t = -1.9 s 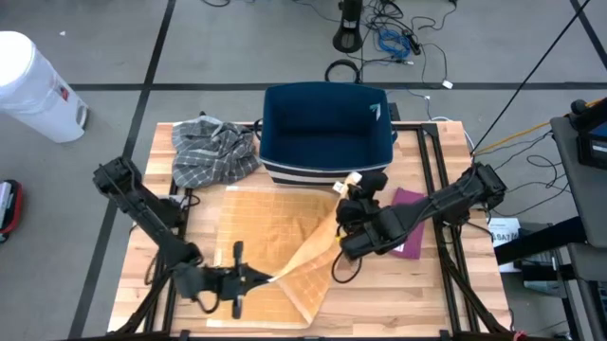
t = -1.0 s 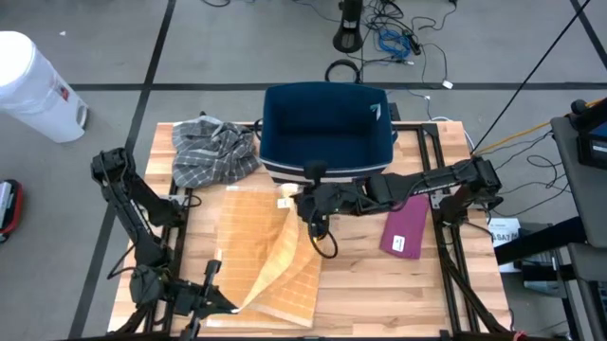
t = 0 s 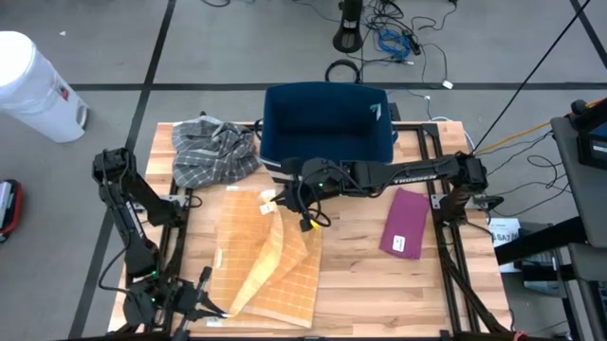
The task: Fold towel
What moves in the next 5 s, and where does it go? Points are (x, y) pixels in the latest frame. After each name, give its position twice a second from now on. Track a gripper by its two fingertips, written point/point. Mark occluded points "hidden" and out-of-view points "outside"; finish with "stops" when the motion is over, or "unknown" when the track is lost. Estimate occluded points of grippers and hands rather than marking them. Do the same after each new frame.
orange checked towel: (266, 258) (266, 258) (266, 258) (266, 258) (266, 258) (266, 258) (267, 259) (272, 264) stops
robot's left gripper: (225, 319)/(224, 319) (227, 309)/(221, 324) (229, 305)/(223, 323) (252, 293)/(247, 310) (268, 300)/(262, 315) (275, 298)/(269, 313) (275, 299)/(270, 314) (276, 298)/(270, 313) (278, 278)/(276, 292) (284, 258)/(284, 272) (288, 259)/(288, 274)
robot's right gripper: (270, 200)/(270, 200) (273, 205)/(269, 187) (285, 207)/(281, 188) (311, 278)/(303, 262) (305, 329)/(297, 315) (305, 325)/(299, 317) (301, 314)/(299, 312) (314, 325)/(314, 325) (321, 303)/(321, 303) (326, 294)/(326, 294) (311, 309)/(311, 309)

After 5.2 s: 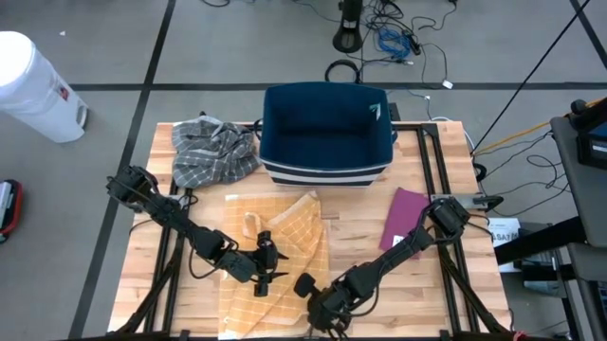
orange checked towel: (273, 265) (274, 265) (275, 265) (281, 263) (293, 260) (294, 258) (294, 258) (296, 260) (299, 263) stops
robot's left gripper: (288, 260)/(287, 274) (288, 260)/(288, 274) (290, 256)/(290, 270) (292, 253)/(291, 267) (293, 250)/(293, 264) (293, 251)/(293, 265) (293, 251)/(293, 265) (294, 243)/(295, 257) (296, 234)/(297, 248) (283, 218)/(285, 232) (262, 230)/(264, 244)
robot's right gripper: (308, 310)/(308, 310) (313, 304)/(313, 304) (316, 303)/(316, 303) (325, 304)/(325, 304) (347, 289)/(347, 289) (341, 274)/(341, 274) (341, 255)/(341, 255) (351, 287)/(348, 284) (364, 290)/(356, 279) (367, 277)/(360, 266) (362, 279)/(355, 267)

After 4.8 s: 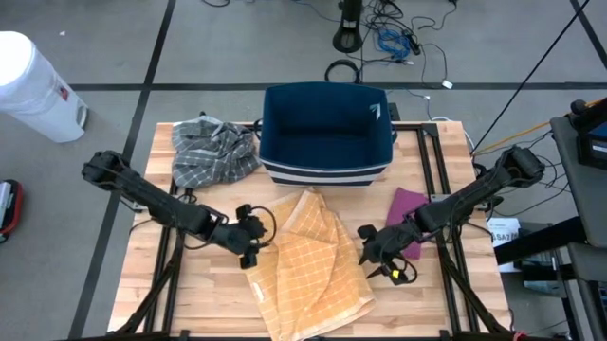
robot's left gripper: (268, 232)/(269, 245) (258, 230)/(260, 243) (263, 228)/(264, 239) (264, 231)/(264, 232) (263, 221)/(263, 221) (236, 220)/(236, 220) (231, 222)/(232, 231) (230, 213)/(233, 226) (251, 230)/(252, 245) (262, 249)/(262, 264) (269, 255)/(268, 269)
robot's right gripper: (366, 278)/(359, 266) (355, 283)/(347, 271) (348, 288)/(340, 276) (345, 284)/(338, 271) (348, 283)/(344, 271) (346, 283)/(343, 272) (346, 283)/(343, 272) (347, 286)/(344, 274) (337, 279)/(334, 266) (322, 229)/(323, 217) (316, 217)/(317, 207)

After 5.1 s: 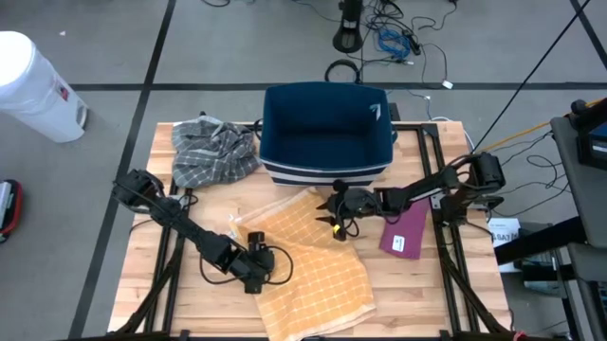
orange checked towel: (303, 263) (303, 263) (303, 263) (303, 263) (303, 263) (301, 261) (298, 257) (294, 251) (289, 245) stops
robot's left gripper: (271, 257)/(270, 271) (270, 256)/(269, 270) (270, 256)/(268, 270) (266, 257)/(265, 271) (265, 257)/(264, 271) (264, 251)/(262, 265) (261, 231)/(260, 244) (262, 218)/(265, 232) (266, 260)/(265, 276) (258, 277)/(255, 292) (253, 290)/(249, 306)
robot's right gripper: (316, 217)/(316, 209) (308, 215)/(308, 207) (311, 209)/(311, 209) (315, 204)/(315, 204) (321, 201)/(321, 198) (329, 231)/(327, 219) (346, 276)/(343, 265) (341, 282)/(337, 270) (332, 292)/(327, 281) (326, 308)/(322, 296) (324, 311)/(320, 299)

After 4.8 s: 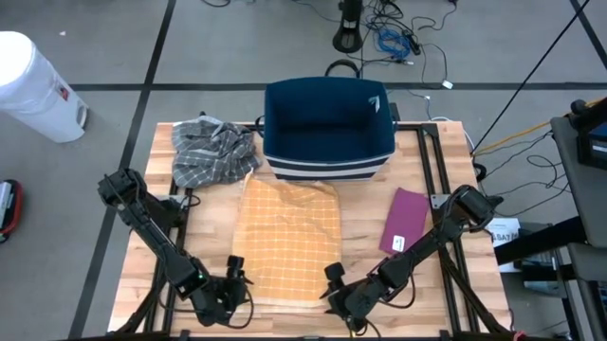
orange checked towel: (288, 243) (288, 243) (288, 244) (288, 245) (288, 245) (288, 248) (288, 250) (289, 252) (290, 255) (290, 260) (291, 262)
robot's left gripper: (254, 283)/(251, 299) (251, 296)/(247, 312) (253, 286)/(252, 297) (250, 294)/(249, 302) (249, 298)/(248, 302) (250, 311)/(250, 311) (250, 316)/(250, 317) (253, 316)/(250, 324) (267, 281)/(266, 289) stops
robot's right gripper: (324, 311)/(320, 299) (324, 306)/(321, 297) (324, 299)/(324, 299) (331, 306)/(331, 306) (331, 305)/(331, 305) (332, 307)/(332, 307) (340, 305)/(340, 305) (347, 314)/(343, 306) (337, 290)/(335, 280) (330, 291)/(329, 281) (337, 275)/(337, 265)

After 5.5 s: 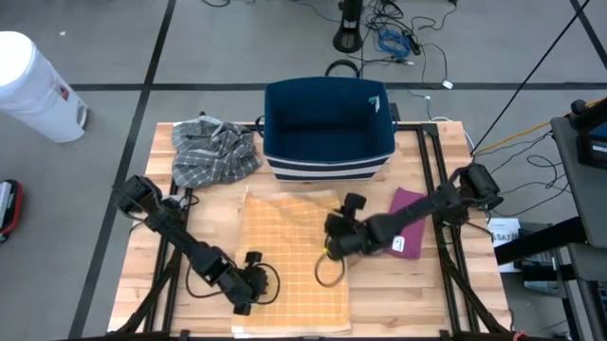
robot's left gripper: (267, 285)/(265, 293) (265, 285)/(264, 293) (265, 284)/(264, 292) (265, 284)/(263, 292) (267, 285)/(265, 293) (276, 263)/(275, 271) (268, 232)/(268, 239) (270, 236)/(270, 243) (266, 228)/(266, 235) (268, 230)/(268, 237) (256, 267)/(254, 275)
robot's right gripper: (329, 218)/(333, 210) (325, 201)/(329, 194) (339, 195)/(343, 189) (338, 196)/(343, 189) (323, 246)/(324, 237) (329, 266)/(329, 258) (332, 263)/(332, 254) (327, 240)/(328, 231) (330, 223)/(332, 214) (330, 236)/(331, 227) (337, 279)/(335, 269)

